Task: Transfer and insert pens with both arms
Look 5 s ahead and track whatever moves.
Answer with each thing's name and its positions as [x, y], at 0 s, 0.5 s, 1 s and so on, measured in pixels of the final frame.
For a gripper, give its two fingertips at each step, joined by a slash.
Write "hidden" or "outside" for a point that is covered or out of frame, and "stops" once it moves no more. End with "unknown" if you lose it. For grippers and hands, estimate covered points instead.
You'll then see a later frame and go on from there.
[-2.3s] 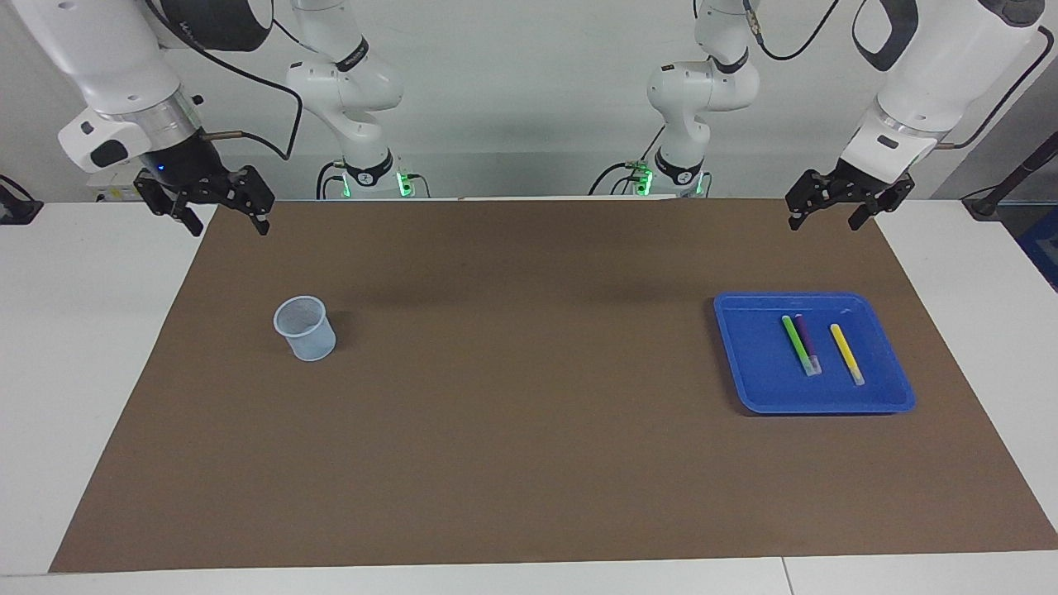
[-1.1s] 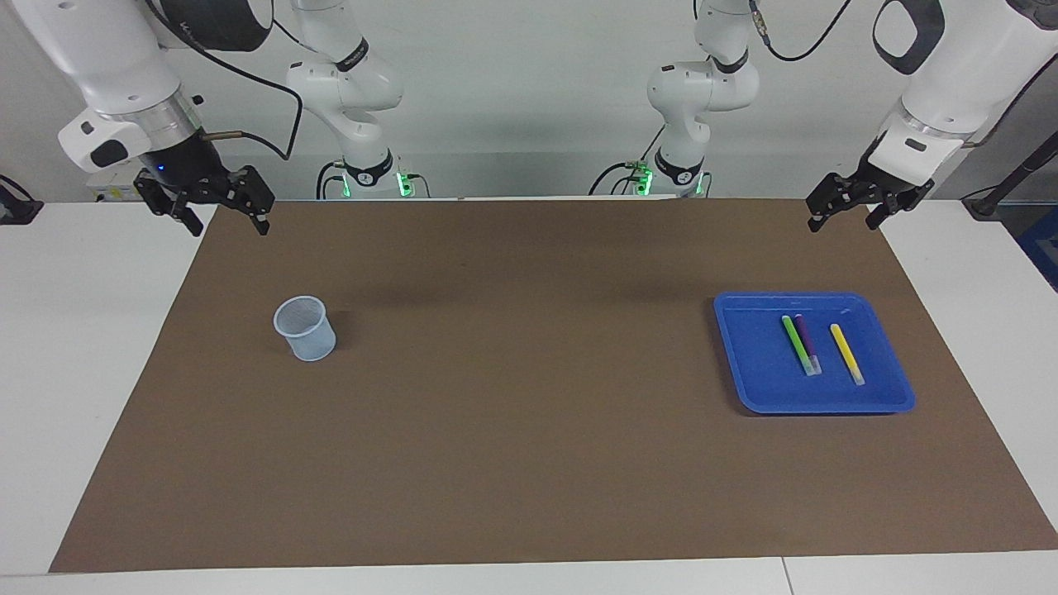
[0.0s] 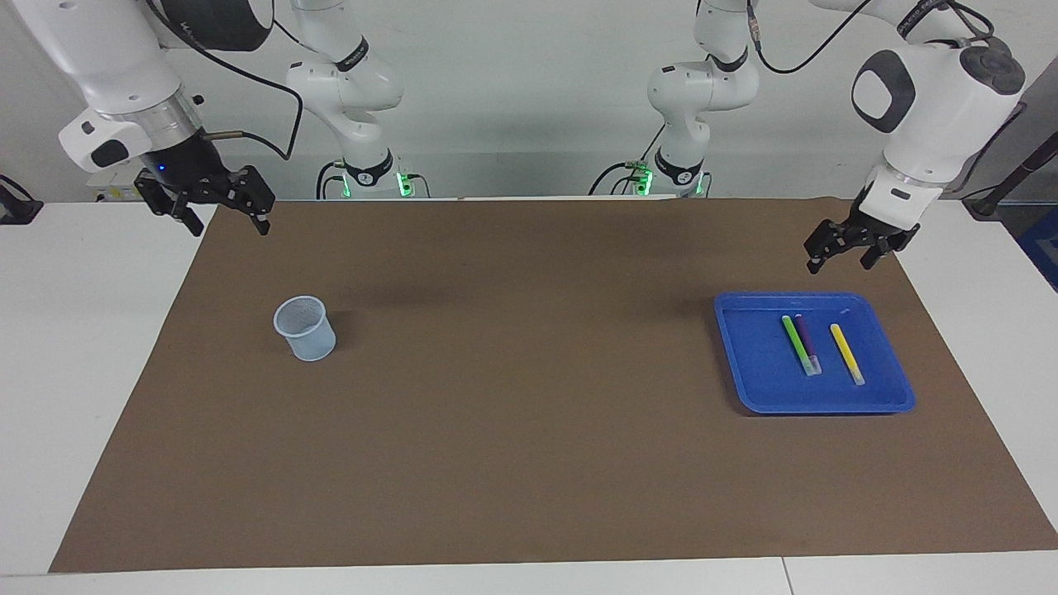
green pen: [798, 345] [798, 345] [798, 345] [798, 345] [797, 345] [794, 345] [782, 347] [780, 347] [780, 347] [774, 349] [770, 341]
robot's left gripper: [815, 271]/[865, 266] [795, 321]/[840, 317] [773, 342]/[816, 338] [770, 349]/[812, 345] [768, 351]/[808, 345] [767, 352]/[807, 346] [750, 356]/[790, 349] [757, 361]/[795, 354] [771, 370]/[792, 365] [777, 372]/[789, 369] [779, 366]/[787, 364]
robot's right gripper: [202, 232]/[263, 231] [202, 232]/[263, 231] [202, 232]/[264, 231] [224, 233]/[286, 226] [279, 231]/[336, 217] [325, 225]/[377, 208] [362, 227]/[408, 210] [408, 228]/[451, 210] [448, 231]/[491, 210] [480, 233]/[521, 211] [490, 231]/[531, 210]

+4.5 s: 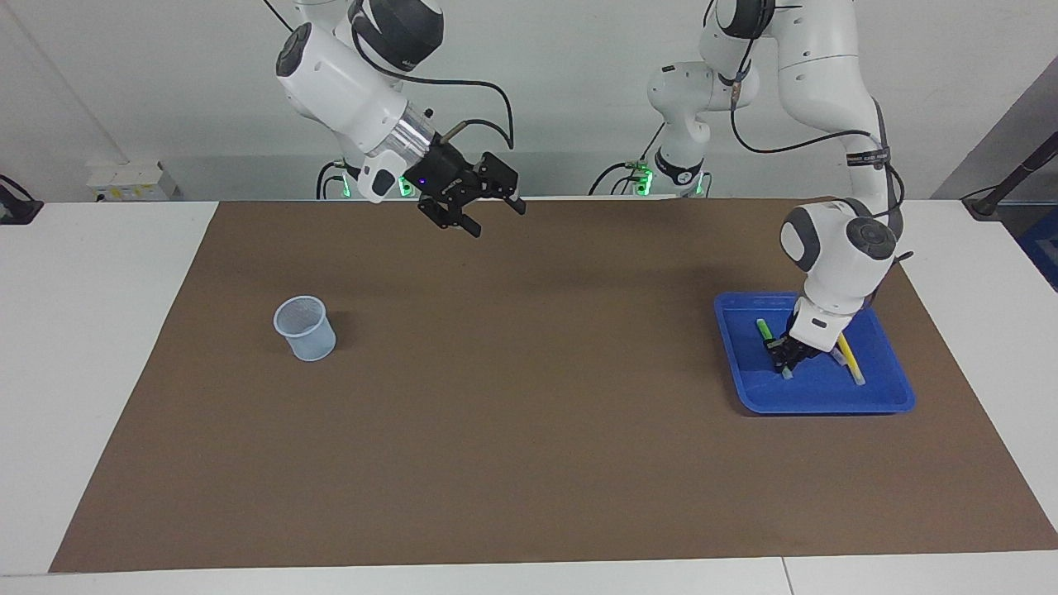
green pen: [774, 349] [766, 338] [718, 300] [665, 267] [603, 255] [576, 249] [570, 248] [570, 248] [568, 247] [561, 246] [500, 251]
robot's left gripper: [779, 371]/[788, 370] [780, 364]/[787, 362] [757, 323]/[764, 320] [680, 289]/[684, 282] [629, 278]/[630, 270] [591, 263]/[592, 255] [592, 265]/[594, 257] [593, 266]/[594, 258] [590, 265]/[591, 258] [593, 268]/[597, 246] [625, 284]/[626, 242]
robot's right gripper: [481, 233]/[523, 211] [490, 231]/[531, 210] [493, 233]/[535, 210] [512, 232]/[555, 207] [521, 241]/[563, 217] [531, 248]/[574, 224] [537, 249]/[572, 229] [548, 247]/[566, 237] [552, 242]/[563, 236] [546, 239]/[556, 233] [483, 245]/[494, 241]

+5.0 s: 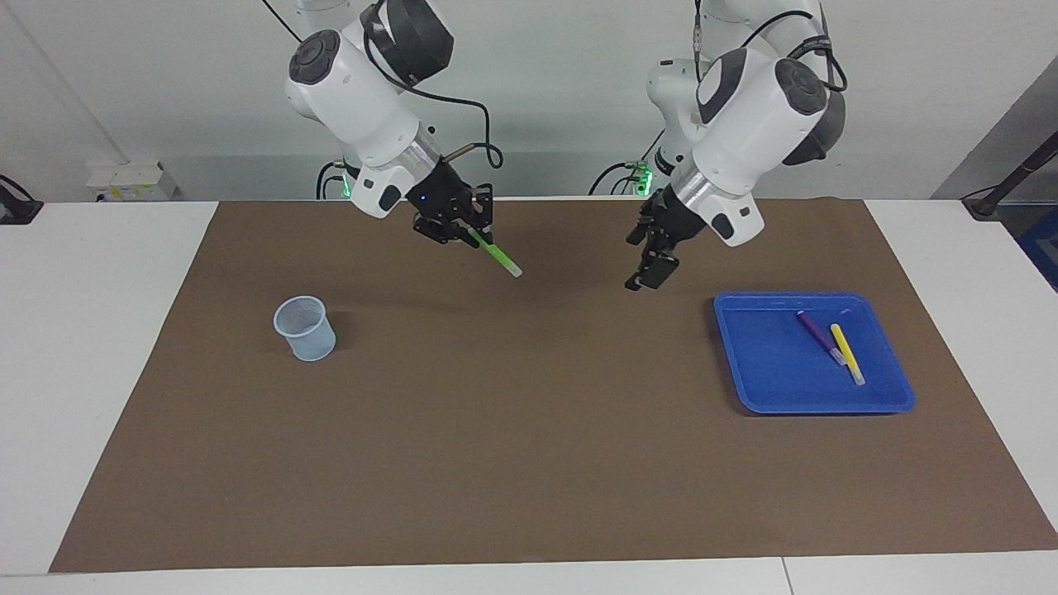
green pen: [494, 251] [420, 255] [347, 258] [322, 268] [297, 278] [297, 292] [300, 307] [302, 320] stops
robot's left gripper: [634, 287]/[633, 245] [744, 318]/[722, 275] [805, 323]/[791, 285] [840, 315]/[857, 290] [805, 319]/[841, 304] [810, 322]/[847, 311] [798, 334]/[837, 325] [800, 342]/[831, 336] [811, 342]/[843, 336] [810, 344]/[842, 338] [807, 347]/[831, 343]
robot's right gripper: [478, 245]/[489, 241] [406, 245]/[417, 242] [335, 245]/[347, 243] [296, 255]/[308, 254] [289, 270]/[301, 269] [289, 283]/[300, 281] [292, 297]/[303, 296] [293, 316]/[303, 315] [288, 316]/[310, 313] [270, 295]/[311, 288] [326, 279]/[367, 261]

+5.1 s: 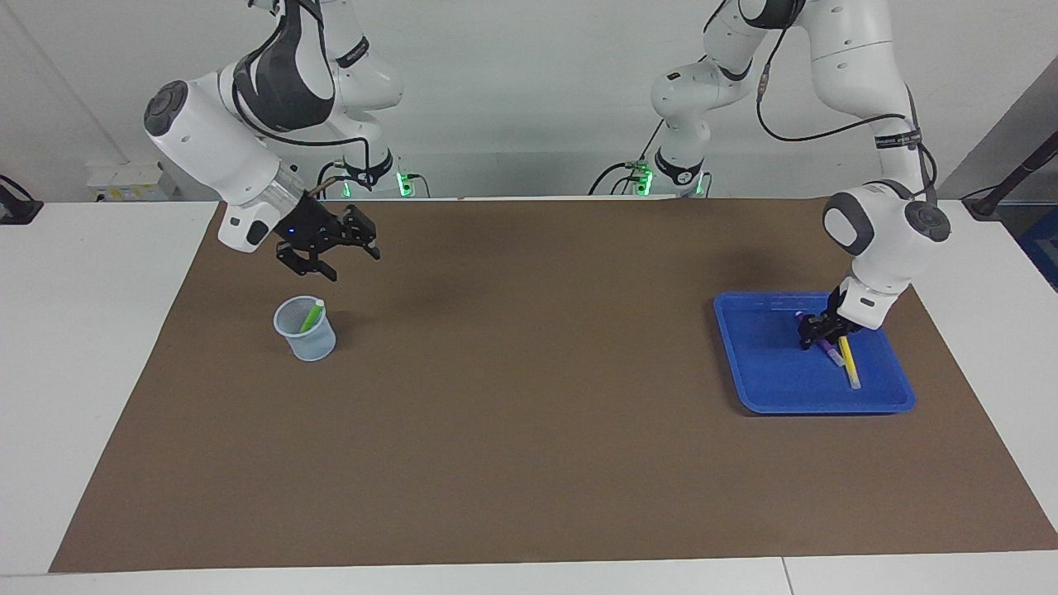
purple pen: [820, 339] [818, 340] [820, 340] [798, 320] [741, 276] [645, 237] [593, 229] [584, 228] stops
robot's left gripper: [806, 348]/[830, 343] [813, 349]/[831, 346] [820, 349]/[827, 348] [809, 343]/[816, 340] [749, 285]/[752, 280] [649, 243]/[649, 236] [598, 238]/[598, 231] [591, 237]/[590, 230] stops
robot's right gripper: [338, 277]/[378, 257] [384, 264]/[416, 238] [437, 242]/[460, 208] [461, 234]/[482, 200] [499, 232]/[524, 195] [531, 228]/[556, 197] [539, 228]/[565, 198] [548, 227]/[575, 197] [560, 223]/[571, 211] stops

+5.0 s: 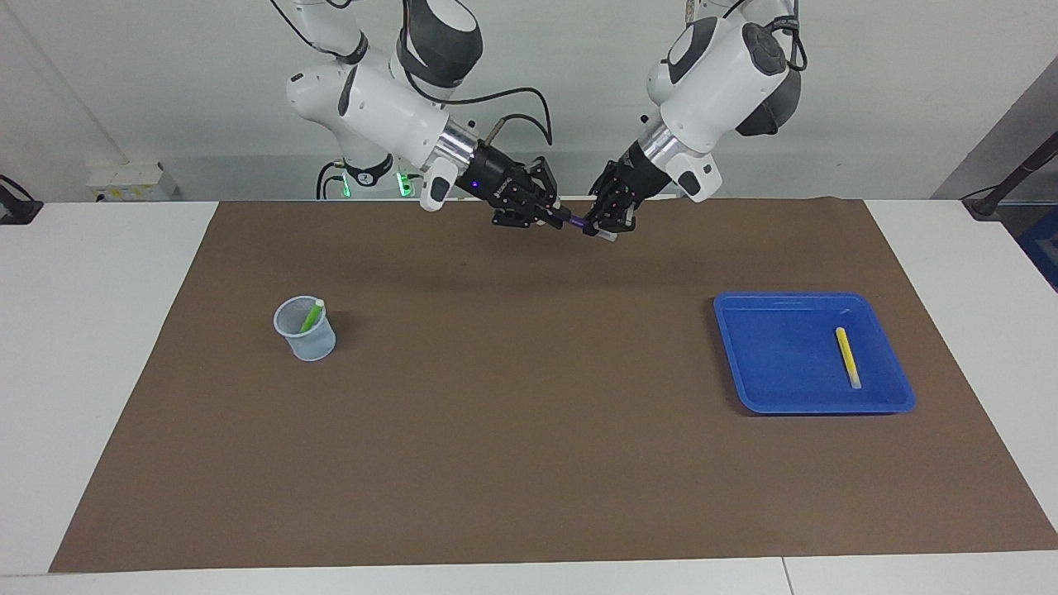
purple pen: [582, 225] [570, 227] [478, 245] [377, 256] [302, 268] [289, 283] [295, 300] [299, 316] [301, 323] [307, 332] [307, 337]
robot's left gripper: [588, 232]/[587, 225] [600, 247]/[593, 208] [731, 281]/[700, 240] [798, 289]/[767, 251] [838, 286]/[839, 257] [844, 330]/[882, 313] [847, 371]/[892, 367] [826, 374]/[870, 374] [820, 368]/[863, 369] [820, 363]/[861, 365] [832, 363]/[845, 364]
robot's right gripper: [563, 224]/[569, 218] [551, 226]/[558, 220] [466, 247]/[475, 242] [372, 258]/[381, 255] [295, 269]/[306, 267] [280, 281]/[290, 279] [285, 294]/[295, 292] [288, 317]/[297, 315] [275, 318]/[310, 313] [261, 300]/[313, 293] [263, 277]/[316, 269]

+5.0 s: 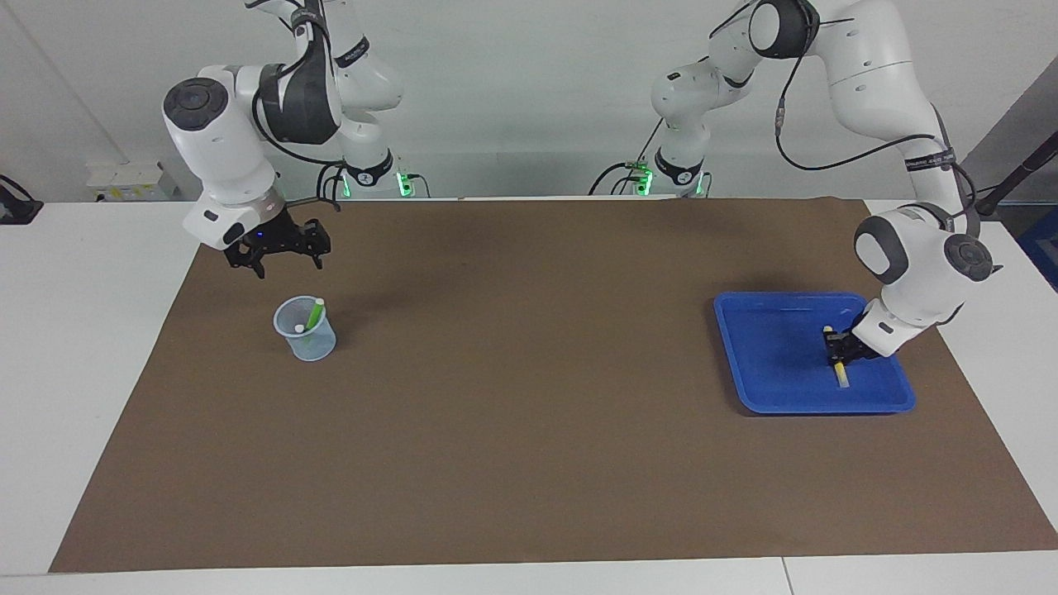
yellow pen: [836, 357] [832, 349] [792, 326] [697, 291] [624, 264] [556, 238] [543, 223] [542, 220] [544, 220] [544, 220] [527, 224]
robot's left gripper: [833, 363]/[843, 363] [836, 357]/[844, 357] [797, 333]/[802, 329] [698, 299]/[700, 292] [609, 274]/[609, 267] [559, 244]/[559, 236] [545, 231]/[545, 223] [549, 227]/[549, 219] [550, 228]/[549, 220] [550, 228]/[549, 220] [554, 234]/[551, 203]
robot's right gripper: [265, 275]/[318, 266] [317, 265]/[364, 251] [391, 252]/[430, 227] [439, 237]/[472, 205] [481, 230]/[512, 196] [502, 232]/[533, 198] [514, 232]/[541, 204] [526, 226]/[537, 216] [532, 223]/[540, 216] [532, 223]/[540, 216] [516, 227]/[524, 220]

